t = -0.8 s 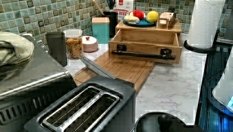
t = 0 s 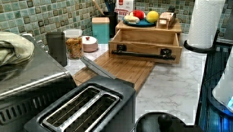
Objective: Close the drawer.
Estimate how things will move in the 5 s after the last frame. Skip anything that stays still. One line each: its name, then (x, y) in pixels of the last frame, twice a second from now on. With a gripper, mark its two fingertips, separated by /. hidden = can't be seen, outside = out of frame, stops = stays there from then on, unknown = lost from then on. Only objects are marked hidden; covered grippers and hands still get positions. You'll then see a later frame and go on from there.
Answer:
wooden drawer with black handle: (146, 45) (146, 45) (146, 45) (146, 45) (146, 45) (146, 45) (146, 45) (146, 44) (146, 42) (147, 39) (147, 38)
robot gripper: (112, 16)/(112, 14) (117, 30)/(118, 28) (126, 45)/(127, 43) (134, 55)/(134, 53) (141, 60)/(141, 58) (140, 61)/(140, 59) (142, 67)/(143, 65) (146, 63)/(146, 61) (146, 58)/(147, 57) (147, 55)/(147, 53) (147, 54)/(147, 52)

